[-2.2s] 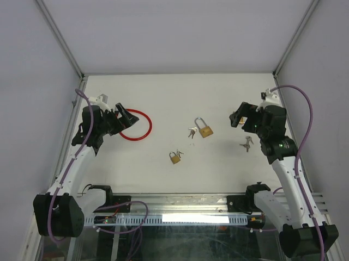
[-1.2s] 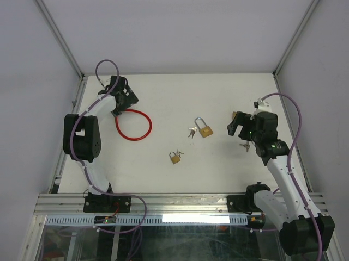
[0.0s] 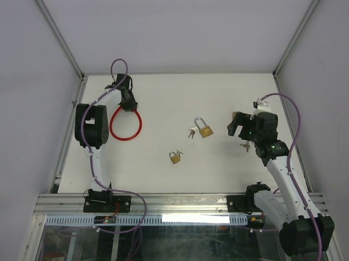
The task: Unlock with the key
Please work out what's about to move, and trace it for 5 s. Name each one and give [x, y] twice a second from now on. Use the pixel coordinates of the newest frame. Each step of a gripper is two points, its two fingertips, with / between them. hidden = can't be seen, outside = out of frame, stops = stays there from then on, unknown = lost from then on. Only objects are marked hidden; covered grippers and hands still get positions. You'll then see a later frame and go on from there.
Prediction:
red cable lock: [126, 123] [143, 122] [148, 124] [138, 116] [137, 111] [137, 107] [140, 114] [142, 122] [143, 127] stops
silver keys on a ring: [245, 146] [245, 146] [245, 146] [245, 146] [245, 146] [245, 146] [245, 146] [245, 146] [245, 146] [243, 145] [237, 144]
robot's left gripper: [134, 111]/[136, 109] [158, 122]/[161, 123] [148, 130]/[158, 135] [124, 124]/[139, 128] [140, 106]/[157, 104] [150, 117]/[160, 115] [156, 131]/[163, 130] [158, 134]/[169, 130] [149, 137]/[164, 131] [143, 142]/[158, 136] [145, 143]/[160, 136]
robot's right gripper: [229, 126]/[246, 129] [228, 126]/[246, 129] [226, 126]/[244, 129] [225, 126]/[242, 129] [226, 127]/[243, 130] [226, 128]/[243, 132] [227, 130]/[244, 134] [231, 136]/[249, 142] [240, 137]/[254, 145] [239, 142]/[249, 146] [224, 146]/[232, 148]

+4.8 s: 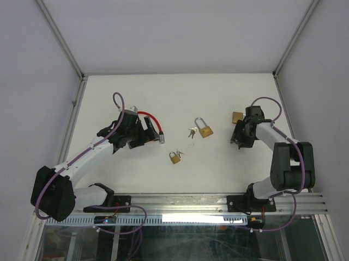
silver keys on a ring: [238, 144] [235, 144] [234, 144] [228, 143] [205, 141] [183, 137] [173, 135] [171, 135] [170, 135] [166, 128] [165, 121]
robot's left gripper: [143, 143]/[159, 137] [146, 142]/[161, 136] [150, 142]/[163, 137] [156, 142]/[168, 137] [161, 141]/[171, 135] [164, 137]/[171, 130] [168, 130]/[172, 125] [170, 128]/[172, 126] [171, 127]/[171, 127] [166, 121]/[166, 121] [164, 111]/[164, 111]
robot's right gripper: [231, 142]/[240, 146] [228, 142]/[237, 144] [232, 143]/[240, 144] [228, 142]/[230, 142] [208, 140]/[208, 140] [183, 135]/[183, 135] [174, 136]/[174, 136] [172, 136]/[172, 136] [171, 135]/[171, 135] [169, 131]/[176, 125] [166, 120]/[173, 113]

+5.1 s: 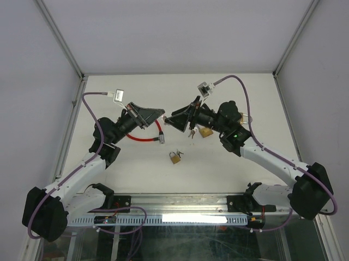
silver keys on a ring: [165, 119] [164, 117] [164, 116] [164, 116] [163, 115] [166, 117] [181, 124] [195, 132] [201, 135] [200, 135] [195, 135]
robot's left gripper: [163, 109]/[164, 109] [163, 107]/[163, 107] [162, 105]/[162, 105] [162, 104]/[163, 104] [162, 104]/[162, 104] [161, 106]/[162, 105] [155, 116]/[164, 112] [153, 131]/[166, 127] [156, 134]/[166, 133] [158, 137]/[163, 137] [165, 135]/[169, 135]
robot's right gripper: [165, 119]/[171, 113] [163, 116]/[165, 114] [162, 116]/[163, 115] [161, 115]/[162, 115] [162, 114]/[162, 113] [163, 113]/[163, 113] [183, 121]/[183, 121] [197, 130]/[197, 130] [201, 131]/[201, 131] [200, 133]/[200, 133] [194, 133]/[194, 133]

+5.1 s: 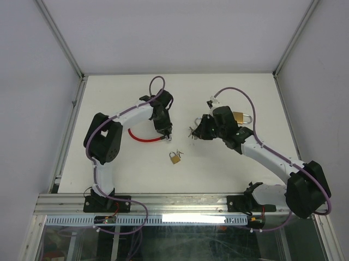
red cable lock: [149, 126] [153, 119] [155, 118] stops
silver keys on a ring: [194, 135] [189, 135] [185, 136] stops
robot's left gripper: [167, 134]/[170, 133] [171, 124]/[174, 121] [173, 123]/[176, 120] stops
robot's right gripper: [194, 133]/[194, 133] [189, 135]/[189, 135] [184, 137]/[184, 137] [182, 135]/[182, 135] stops

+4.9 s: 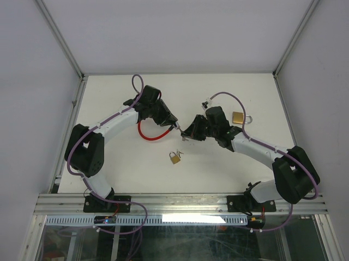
red cable lock: [156, 117] [156, 117] [156, 117] [156, 117] [159, 107] [159, 106] [162, 118] [165, 120] stops
silver keys on a ring: [183, 135] [182, 135] [182, 135] [180, 131] [178, 121] [178, 122] [176, 125] [181, 122] [186, 118] stops
pair of small keys: [179, 153] [179, 153] [179, 153] [179, 153] [179, 153] [179, 153] [179, 153] [179, 153] [179, 153] [179, 154] [171, 153]
robot's left gripper: [174, 123]/[177, 120] [174, 123]/[177, 121] [174, 123]/[177, 121] [174, 121]/[177, 119] [171, 108]/[174, 106] [170, 107]/[171, 106] [173, 128]/[177, 124] [162, 133]/[169, 125] [162, 142]/[172, 133] [168, 141]/[172, 138] [157, 135]/[158, 135]
robot's right gripper: [182, 134]/[182, 134] [182, 135]/[182, 135] [181, 134]/[181, 134] [180, 130]/[180, 130] [177, 118]/[177, 118] [176, 118]/[176, 118] [174, 125]/[174, 125] [176, 122]/[176, 122] [184, 117]/[184, 117] [186, 116]/[186, 116] [188, 117]/[188, 117]

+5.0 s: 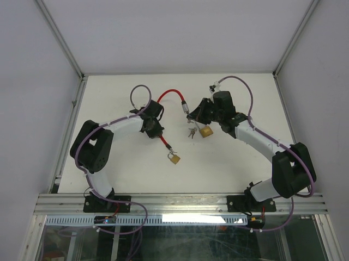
red cable lock: [168, 117] [148, 122] [137, 124] stops
silver keys on a ring: [189, 118] [182, 130] [181, 139] [181, 139] hidden hidden hidden hidden [181, 139] stops
small brass padlock: [174, 158] [173, 158] [173, 158] [173, 158] [173, 158] [173, 158] [177, 153] [176, 145] stops
pair of small keys: [173, 153] [140, 158] [136, 158] [136, 158] [136, 158] [136, 158] [136, 158] [136, 158] [139, 156] [147, 148] [154, 139]
robot's left gripper: [159, 136]/[160, 135] [134, 134]/[134, 134] [122, 137]/[128, 135] [122, 140]/[136, 133] [122, 159]/[135, 148] [121, 161]/[134, 148] [122, 160]/[136, 149] [129, 161]/[140, 155] [135, 159]/[136, 158] [145, 150]/[145, 149] [152, 140]/[153, 139]
robot's right gripper: [188, 117]/[188, 117] [181, 129]/[181, 129] [180, 135]/[182, 136] [179, 135]/[190, 135] [172, 159]/[185, 150] [171, 163]/[181, 153] [173, 152]/[179, 150] [170, 143]/[179, 141] [168, 141]/[180, 138] [168, 140]/[179, 138] [163, 136]/[171, 136]

